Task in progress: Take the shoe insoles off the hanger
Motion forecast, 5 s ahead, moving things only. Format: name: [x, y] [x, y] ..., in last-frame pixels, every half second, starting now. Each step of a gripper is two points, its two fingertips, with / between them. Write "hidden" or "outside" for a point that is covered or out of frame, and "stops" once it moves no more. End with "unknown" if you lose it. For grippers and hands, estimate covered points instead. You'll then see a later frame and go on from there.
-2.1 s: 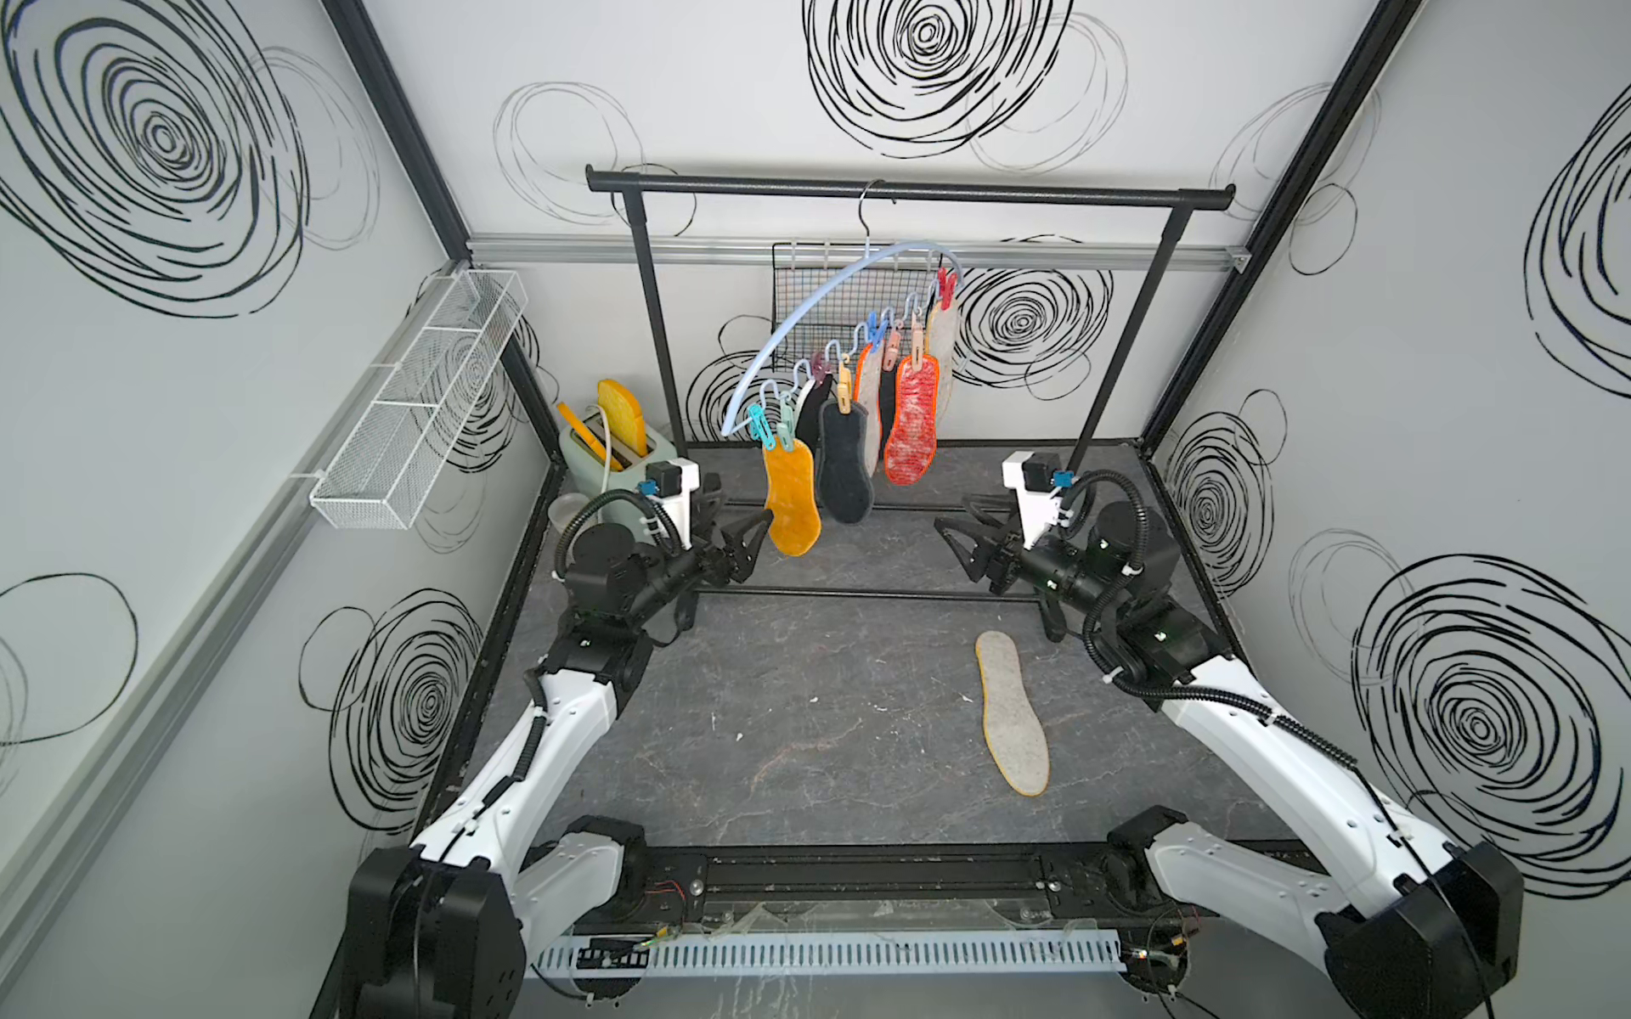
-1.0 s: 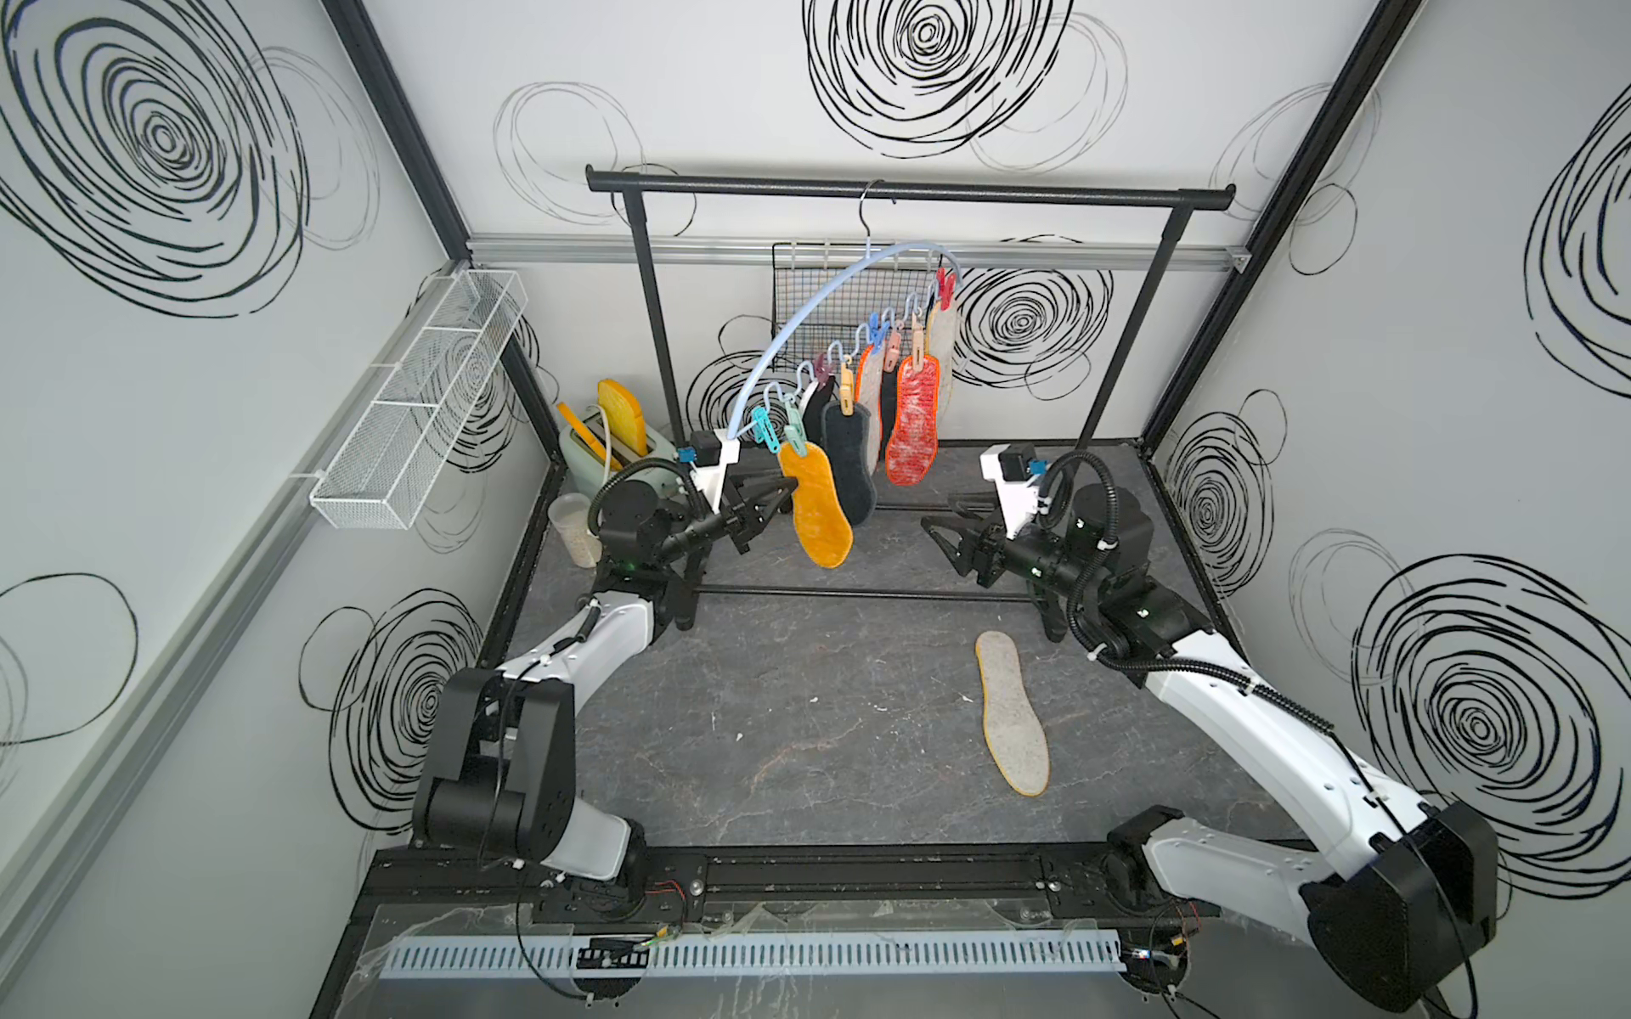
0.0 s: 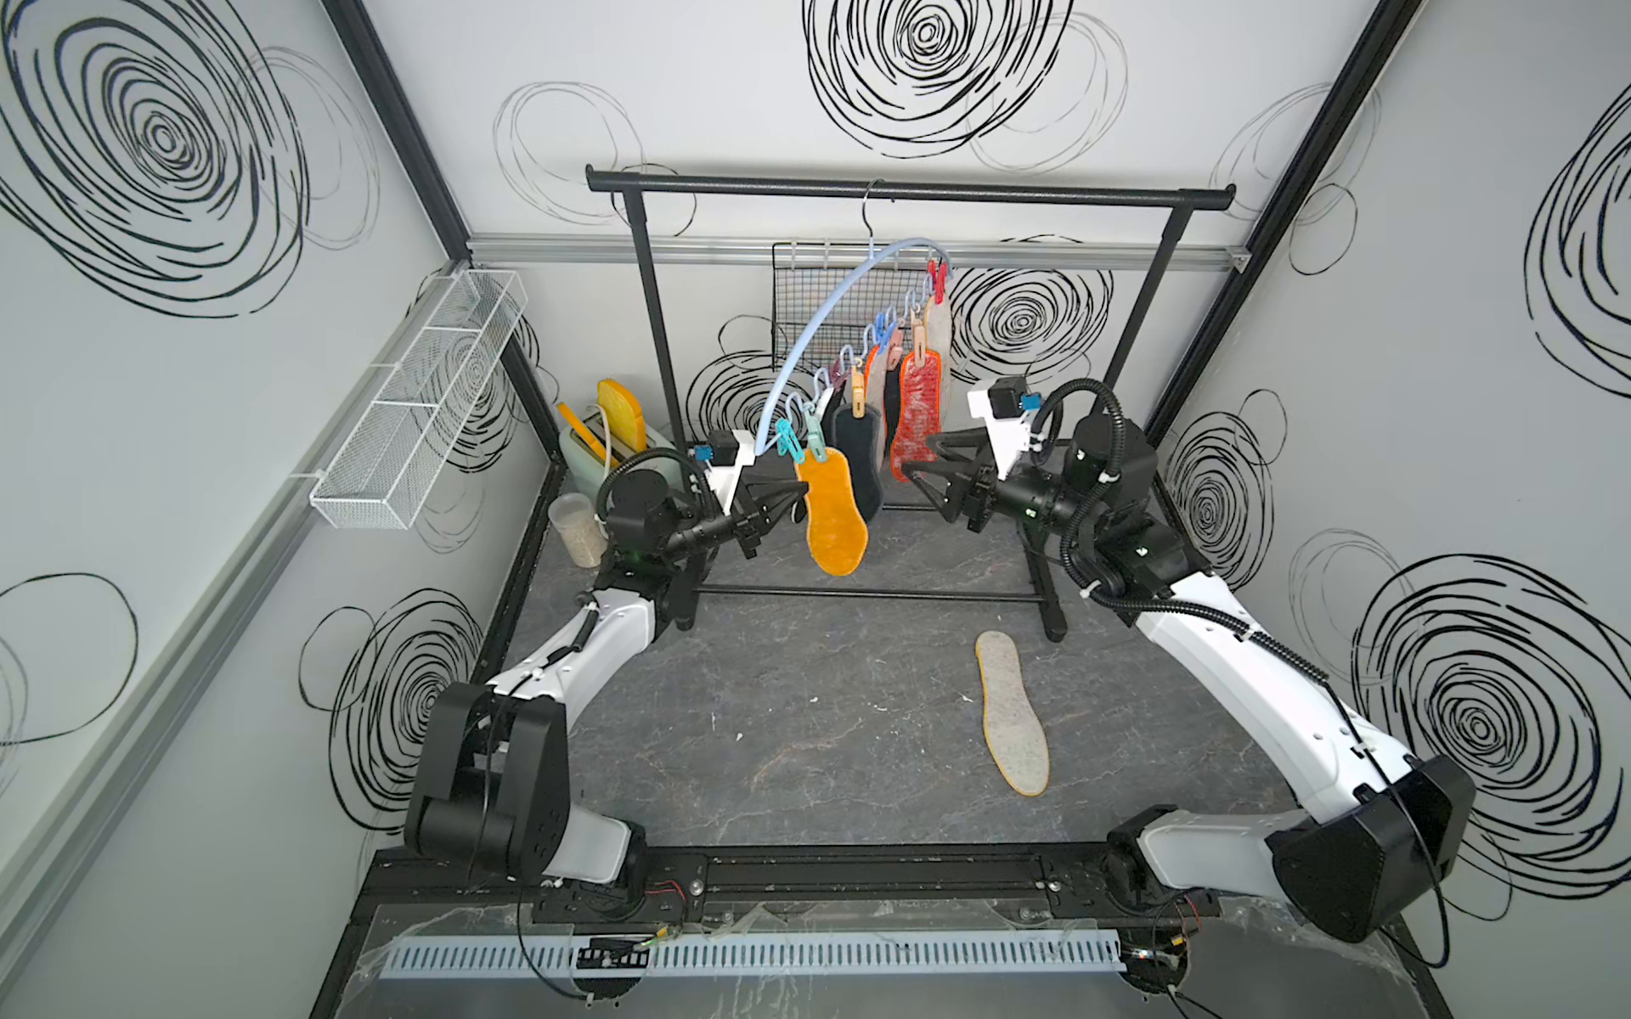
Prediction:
yellow insole: [831, 512] [823, 512] [821, 514] [821, 515] [821, 515] [821, 515] [827, 552] [864, 603] [912, 658] [960, 712] [961, 717]
black insole: [836, 443] [836, 443] [833, 443] [833, 443] [833, 443] [831, 443] [811, 447] [802, 446] stops
robot's left gripper: [807, 486]/[809, 488] [800, 483]/[801, 485] [796, 483]/[797, 485] [796, 484]/[797, 486] [796, 484]/[796, 486] [796, 484]/[796, 486] [809, 518]/[810, 519] [791, 587]/[792, 587] [882, 673]/[884, 673] [939, 669]/[941, 669] [915, 679]/[936, 679]
robot's right gripper: [902, 468]/[924, 443] [870, 456]/[882, 432] [822, 464]/[828, 437] [805, 451]/[814, 421] [793, 445]/[798, 420] [793, 435]/[796, 419] [792, 441]/[799, 412] [813, 490]/[826, 453] [967, 507]/[1002, 487] [1000, 509]/[1038, 500] [997, 510]/[1035, 502]

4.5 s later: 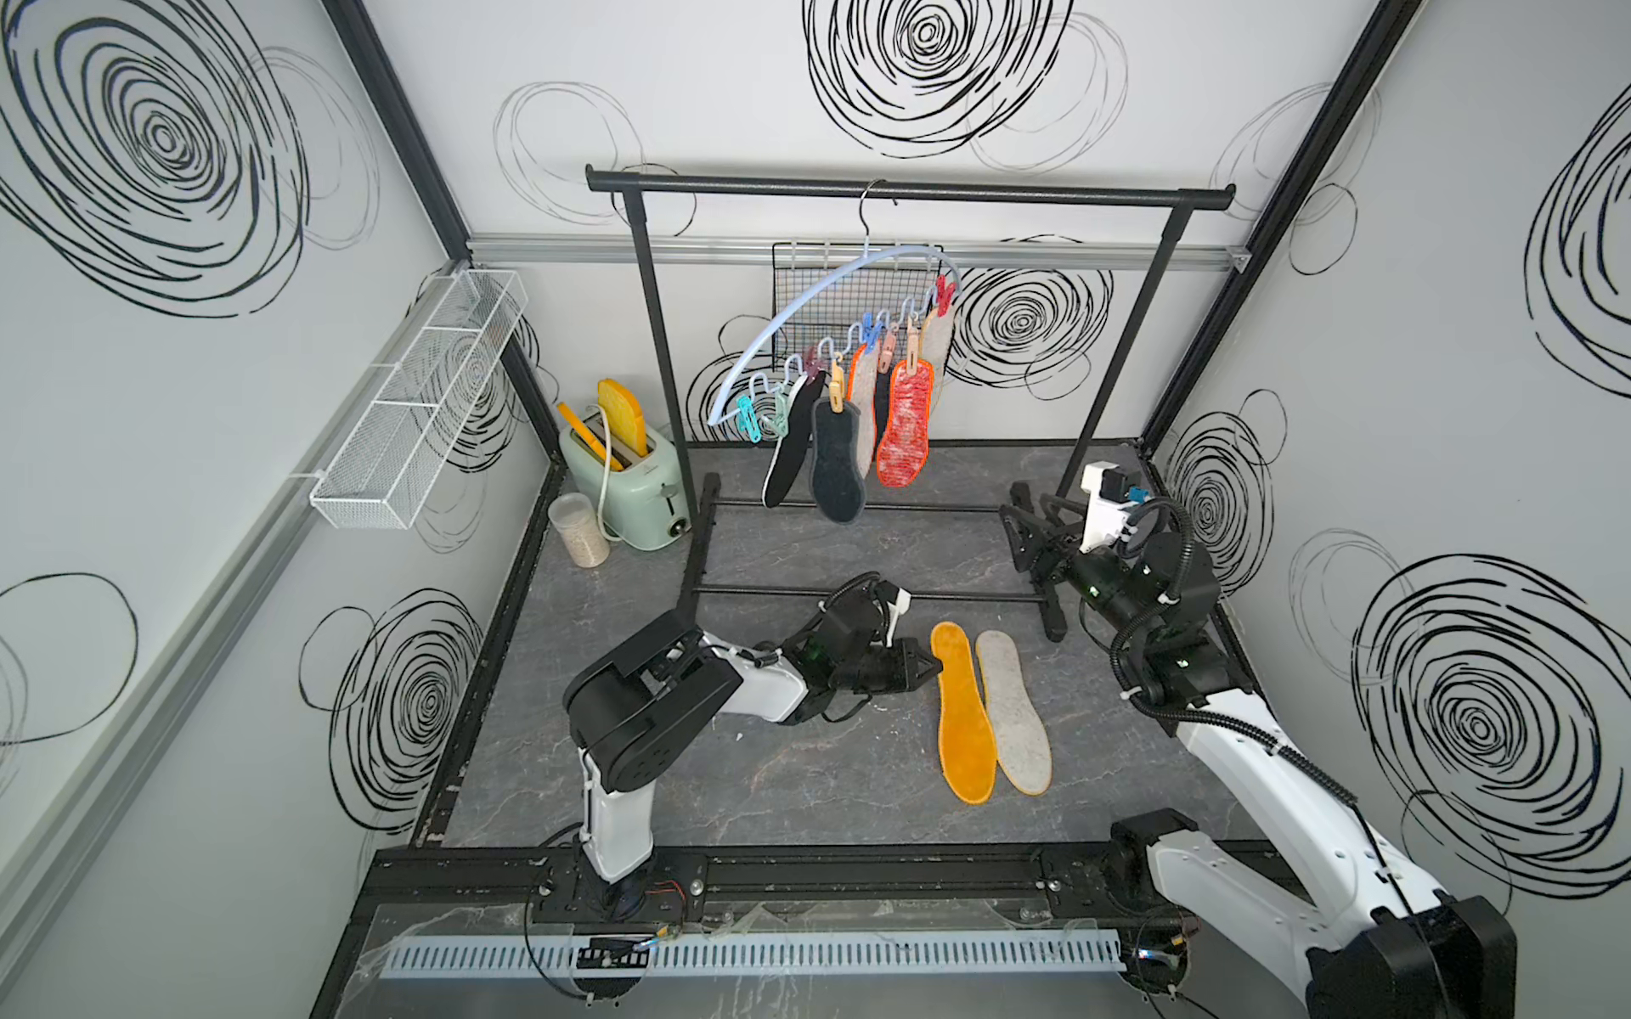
robot's left gripper: [940, 668]/[941, 668] [914, 679]/[935, 678] [828, 632]/[860, 637] [747, 517]/[792, 525] [766, 452]/[808, 467] [784, 445]/[788, 447] [787, 446]/[789, 447] [781, 445]/[784, 447] [767, 436]/[770, 438] stops
robot's right gripper: [1000, 509]/[1038, 500] [997, 509]/[1035, 501] [992, 513]/[1028, 504] [987, 516]/[1021, 508] [984, 518]/[1017, 509] [982, 512]/[1014, 503] [944, 449]/[972, 432] [874, 418]/[885, 377] [847, 390]/[852, 340] [808, 388]/[812, 338] [809, 383]/[813, 338]

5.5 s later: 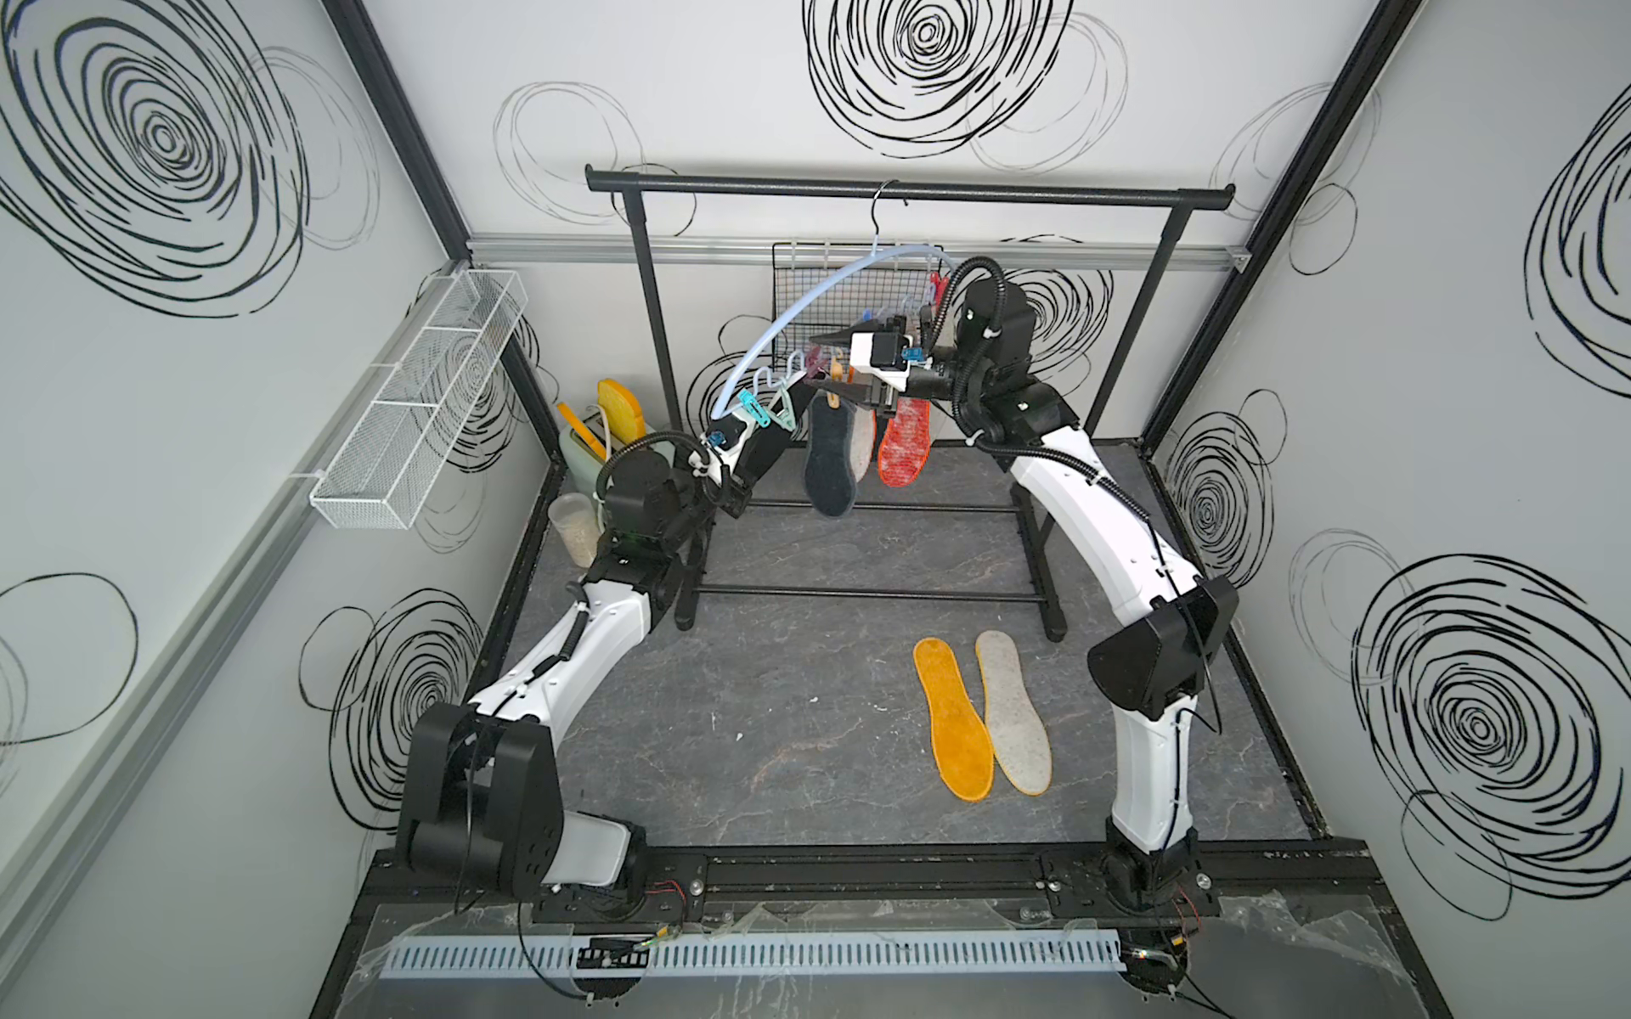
black insole: [767, 441] [767, 441] [763, 443] [766, 506] [814, 615] [861, 703] [887, 718] stops
robot's left gripper: [755, 432]/[757, 434] [754, 433]/[757, 435] [754, 438]/[756, 440] [753, 516]/[755, 517] [795, 618]/[796, 619] [848, 702]/[850, 702] [863, 706]/[888, 704] [769, 625]/[803, 618] [831, 503]/[881, 509] [822, 470]/[865, 469] [832, 468]/[836, 468]
robot's right gripper: [807, 381]/[811, 341] [806, 378]/[809, 351] [806, 374]/[807, 357] [801, 406]/[808, 334] [866, 431]/[887, 340] [950, 539]/[984, 463] stops

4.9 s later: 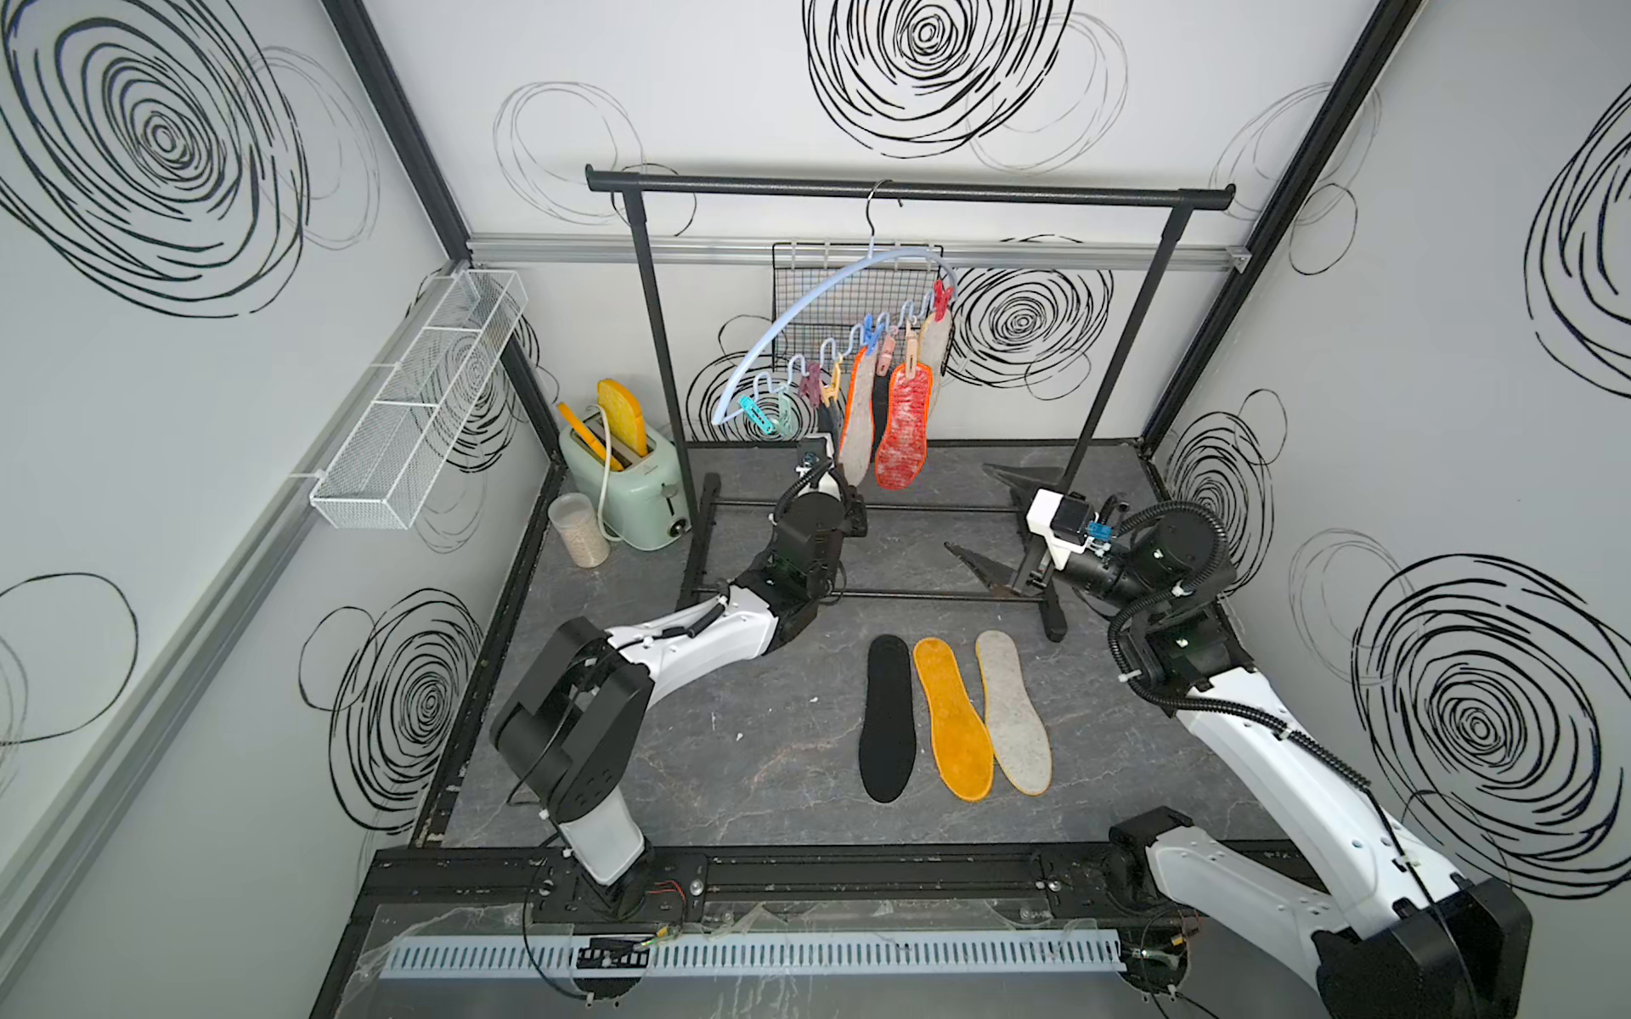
robot's left gripper: [830, 467]/[841, 467] [821, 470]/[823, 470] [819, 472]/[821, 472] [820, 471]/[822, 472] [821, 470]/[823, 470] [821, 470]/[823, 471] [821, 471]/[823, 471] [784, 483]/[826, 488] [794, 450]/[843, 463] [815, 433]/[817, 434] [811, 433]/[814, 434]
robot's right gripper: [944, 543]/[979, 470] [925, 486]/[959, 439] [849, 425]/[880, 404] [811, 400]/[839, 384] [806, 375]/[831, 363] [804, 373]/[821, 365] [805, 370]/[814, 365] [804, 371]/[813, 366] [801, 373]/[812, 367] [799, 376]/[810, 369] [792, 385]/[820, 371]

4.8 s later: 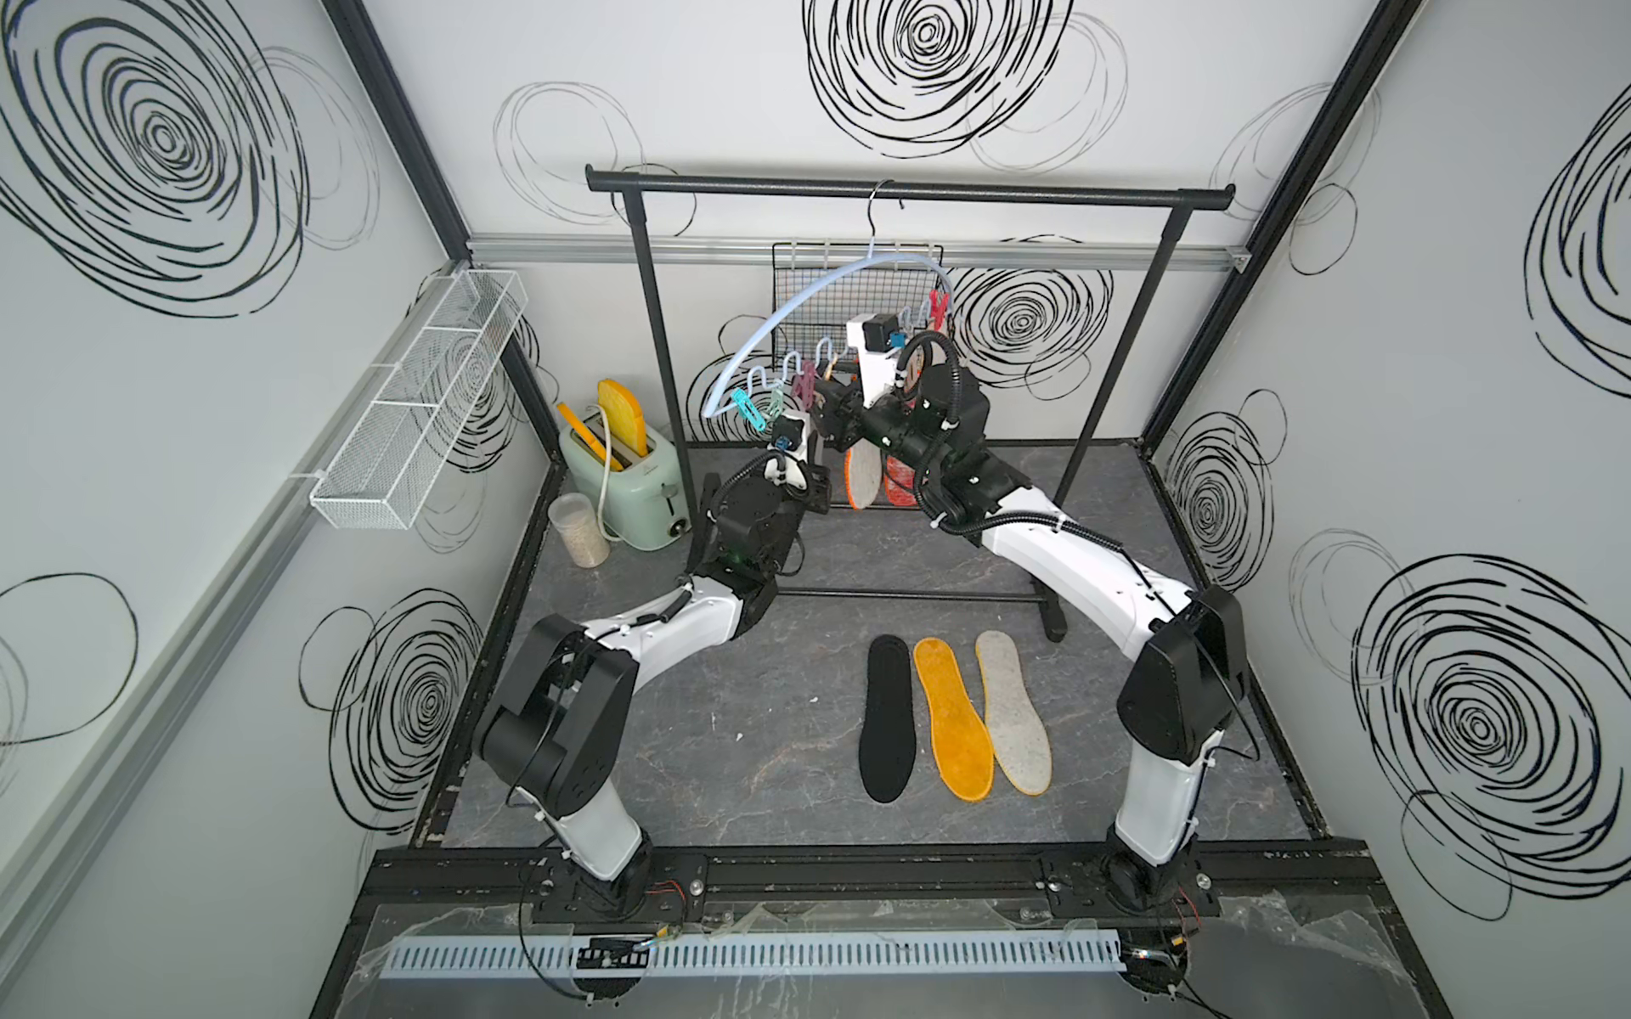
navy and grey insole: [818, 461] [818, 461] [820, 460] [822, 459] [796, 498] [787, 561] [808, 639] [826, 689] [834, 710] stops
robot's left gripper: [813, 433]/[816, 434] [806, 433]/[809, 434] [805, 435]/[808, 435] [809, 436]/[812, 437] [801, 468]/[804, 469] [780, 540]/[783, 540] [803, 629]/[806, 629] [807, 669]/[810, 670] [825, 687]/[827, 687] [796, 677]/[828, 685] [780, 586]/[838, 605]
robot's right gripper: [794, 380]/[816, 366] [793, 384]/[826, 370] [801, 375]/[833, 365] [810, 367]/[827, 362] [810, 366]/[828, 361] [806, 380]/[847, 369] [841, 455]/[879, 444] [915, 521]/[953, 508] [957, 541]/[996, 532] stops

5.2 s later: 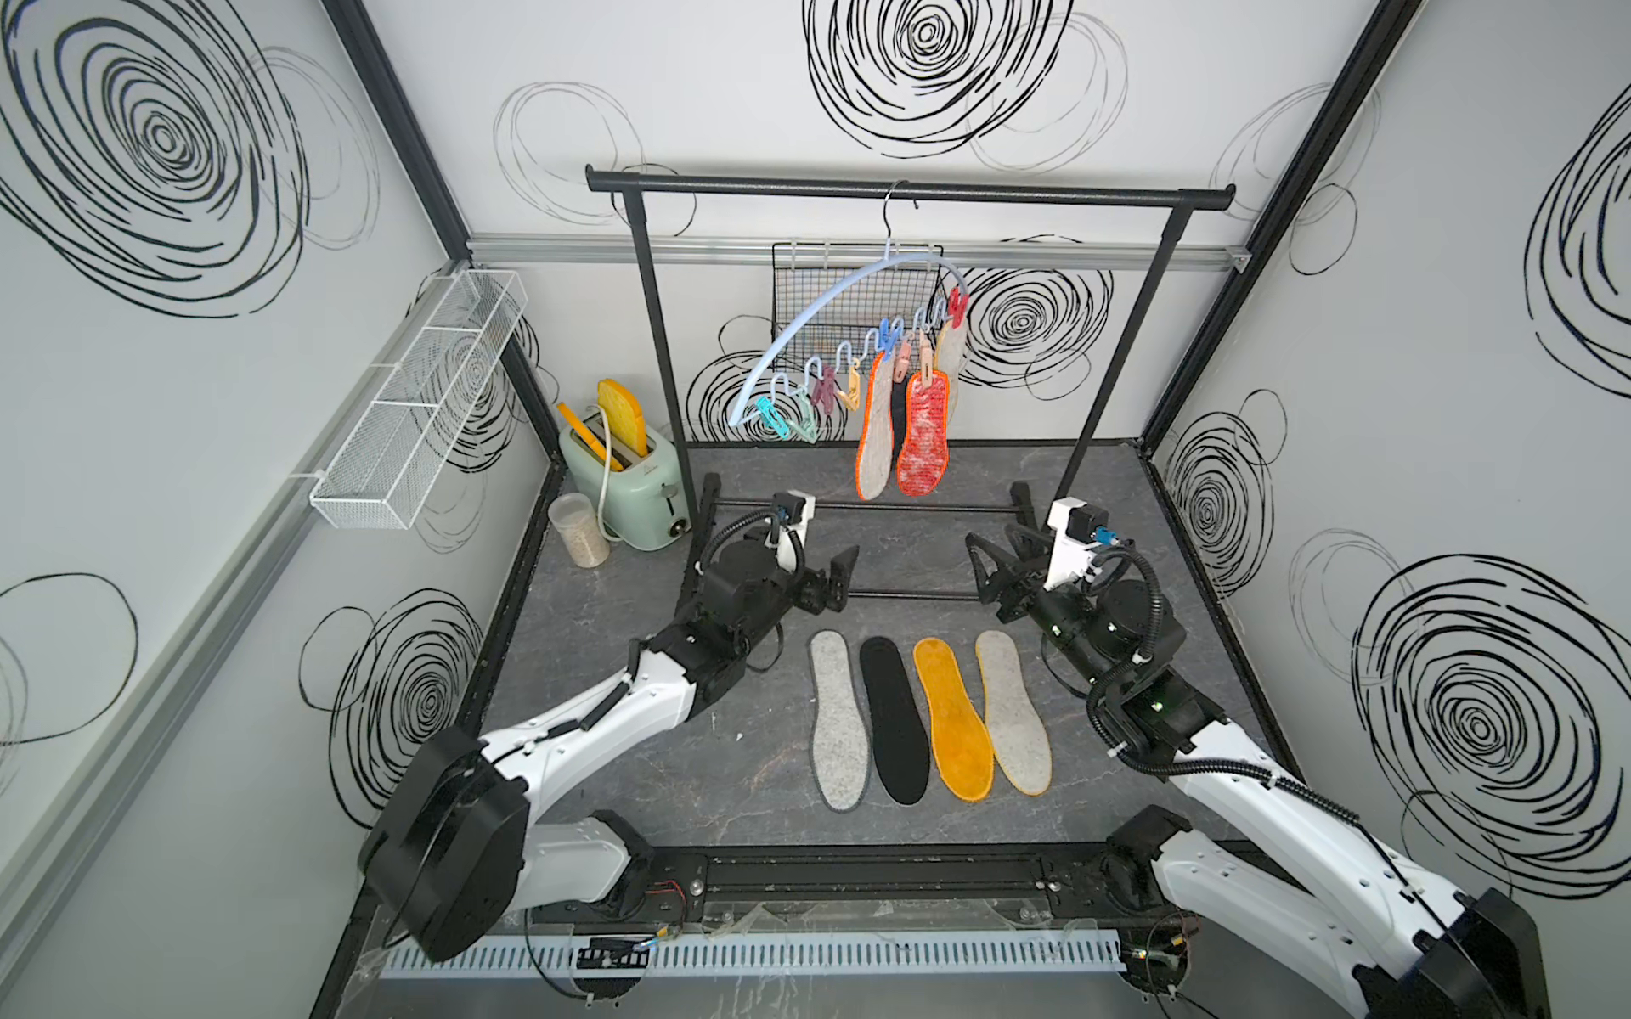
orange-edged grey insole: [877, 428] [869, 425] [874, 425] [861, 422] [849, 418] stops
dark navy insole: [900, 418] [894, 415] [900, 418] [896, 420] [892, 422] [877, 418] stops
robot's left gripper: [797, 527]/[857, 550] [833, 434]/[881, 451] [854, 439]/[875, 447] [861, 437]/[865, 439] [846, 429]/[850, 430] [824, 424]/[828, 425] [815, 423]/[819, 425] [809, 422]/[813, 423] stops
robot's right gripper: [968, 537]/[1006, 527] [967, 546]/[1003, 535] [966, 548]/[1002, 537] [962, 488]/[997, 480] [918, 372]/[947, 378] [912, 318]/[932, 337] [891, 314]/[909, 333] [879, 327]/[896, 344] stops

